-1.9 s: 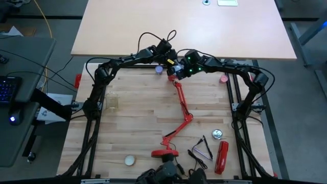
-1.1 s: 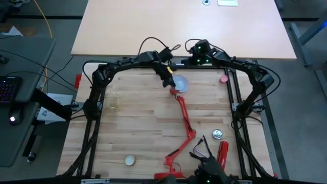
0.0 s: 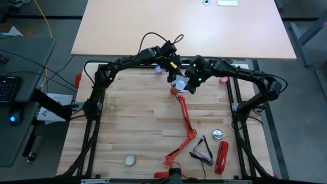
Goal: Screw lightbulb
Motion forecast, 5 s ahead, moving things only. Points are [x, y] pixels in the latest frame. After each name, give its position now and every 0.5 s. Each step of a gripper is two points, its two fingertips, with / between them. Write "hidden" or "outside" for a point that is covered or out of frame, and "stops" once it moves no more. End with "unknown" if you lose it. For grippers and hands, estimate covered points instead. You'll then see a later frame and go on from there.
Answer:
white lightbulb: [180, 85] [179, 85] [177, 85] [176, 84] [175, 84] [175, 84] stops
robot's left gripper: [181, 74]/[181, 74] [181, 77]/[181, 77] [177, 78]/[177, 78] [175, 80]/[175, 80] [174, 78]/[174, 78] [172, 69]/[172, 69] [178, 72]/[178, 72] [176, 71]/[176, 71] [166, 72]/[166, 72] [166, 79]/[166, 79] [169, 81]/[169, 81]
robot's right gripper: [185, 89]/[185, 89] [181, 89]/[181, 89] [178, 91]/[178, 91] [180, 86]/[180, 86] [184, 74]/[184, 74] [181, 85]/[181, 85] [179, 90]/[179, 90] [177, 89]/[177, 89] [177, 88]/[177, 88] [177, 86]/[177, 86] [177, 84]/[177, 84]

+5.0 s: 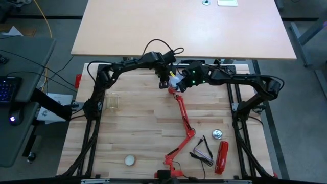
robot's left gripper: [169, 81]/[169, 81] [163, 71]/[163, 71] [175, 68]/[175, 68] [174, 76]/[174, 76] [175, 79]/[175, 79] [178, 74]/[178, 74] [182, 75]/[182, 75] [166, 73]/[166, 73] [165, 115]/[165, 115] [150, 152]/[150, 152] [164, 179]/[164, 179]
robot's right gripper: [177, 84]/[177, 84] [182, 82]/[182, 82] [179, 87]/[179, 87] [179, 87]/[179, 87] [180, 85]/[180, 85] [182, 89]/[182, 89] [181, 89]/[181, 89] [190, 84]/[190, 84] [193, 88]/[193, 88] [193, 94]/[193, 94] [193, 99]/[193, 99]

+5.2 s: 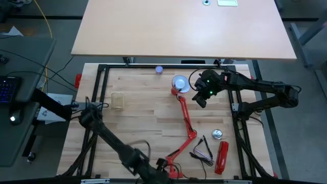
red articulated desk lamp: [178, 129] [184, 115] [185, 112] [185, 112] [185, 112] [179, 110] [169, 109] [167, 109] [166, 109] [164, 108] [162, 106]
white lightbulb: [180, 84] [190, 73] [192, 70] [193, 70] [193, 70] [189, 70] [186, 70] [186, 71] [185, 70] [183, 69] [181, 68]
robot's left gripper: outside [158, 162]/[158, 162] [144, 138]/[144, 138] [147, 119]/[147, 119] [144, 129]/[144, 129] [140, 115]/[140, 115] [133, 105]/[133, 105] [136, 104]/[136, 104] [164, 130]/[164, 130] [166, 132]/[166, 132] [153, 128]/[153, 128]
robot's right gripper: [193, 99]/[193, 99] [193, 100]/[193, 100] [202, 89]/[202, 89] [209, 116]/[209, 116] [196, 132]/[196, 132] [174, 138]/[174, 138] [143, 120]/[143, 120] [177, 88]/[177, 88] [179, 94]/[179, 94] [177, 92]/[177, 92] [175, 88]/[175, 88]

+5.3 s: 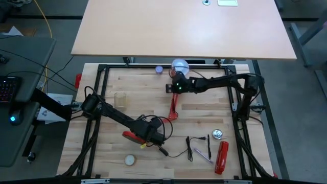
red articulated desk lamp: [161, 106] [163, 103] [164, 103] [166, 105] [167, 107] [165, 108] [161, 108] [156, 108] [151, 110] [148, 111] [148, 111]
white lightbulb: [179, 67] [188, 71] [196, 77] [201, 86] [207, 95] [207, 99] [202, 99] [198, 99] [193, 101] [190, 102] [190, 102]
clear glass jar: [120, 100] [118, 100] [117, 100] [117, 100] [117, 100] [117, 99] [118, 97] [118, 95] [116, 93] [115, 91] [115, 89]
robot's left gripper: [153, 127]/[153, 127] [145, 121]/[145, 121] [136, 112]/[136, 112] [138, 103]/[138, 103] [142, 94]/[142, 94] [185, 95]/[185, 95] [190, 97]/[190, 97] [170, 89]/[170, 89] [170, 91]/[170, 91] [187, 107]/[187, 107] [188, 108]/[188, 108]
robot's right gripper: [171, 89]/[171, 89] [175, 90]/[175, 90] [172, 105]/[172, 105] [165, 106]/[165, 106] [186, 86]/[186, 86] [224, 86]/[224, 86] [220, 96]/[220, 96] [204, 95]/[204, 95] [198, 93]/[198, 93] [197, 97]/[197, 97] [191, 96]/[191, 96]

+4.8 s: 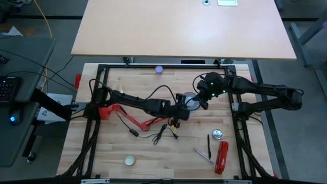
red articulated desk lamp: [148, 111] [148, 111] [147, 107] [146, 103] [146, 99] stops
white lightbulb: [190, 102] [191, 101] [189, 95] [188, 88] [186, 82] stops
robot's left gripper: [187, 109]/[187, 109] [188, 107]/[188, 107] [187, 102]/[187, 102] [184, 89]/[184, 89] [178, 80]/[178, 80] [169, 89]/[169, 89] [153, 89]/[153, 89] [159, 87]/[159, 87] [161, 84]/[161, 84] stops
robot's right gripper: [193, 100]/[193, 100] [190, 96]/[190, 96] [188, 94]/[188, 94] [192, 94]/[192, 94] [193, 94]/[193, 94] [191, 86]/[192, 84] [186, 84]/[190, 74] [187, 87]/[189, 77] [183, 90]/[185, 80] [189, 88]/[193, 75] [187, 87]/[189, 74]

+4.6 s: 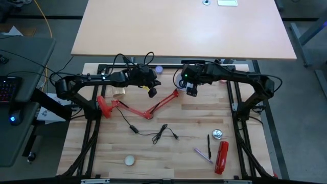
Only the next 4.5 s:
robot's left gripper: [161, 83]/[161, 83] [162, 85]/[162, 85] [163, 90]/[163, 90] [158, 103]/[158, 103] [153, 109]/[153, 109] [151, 112]/[151, 112] stops
robot's right gripper: [189, 88]/[193, 75] [186, 87]/[188, 74] [187, 90]/[186, 77] [187, 86]/[186, 77] [187, 86]/[186, 78] [187, 86]/[186, 78] [184, 86]/[188, 79] [181, 82]/[189, 85] [182, 85]/[190, 84] [189, 86]/[185, 79]

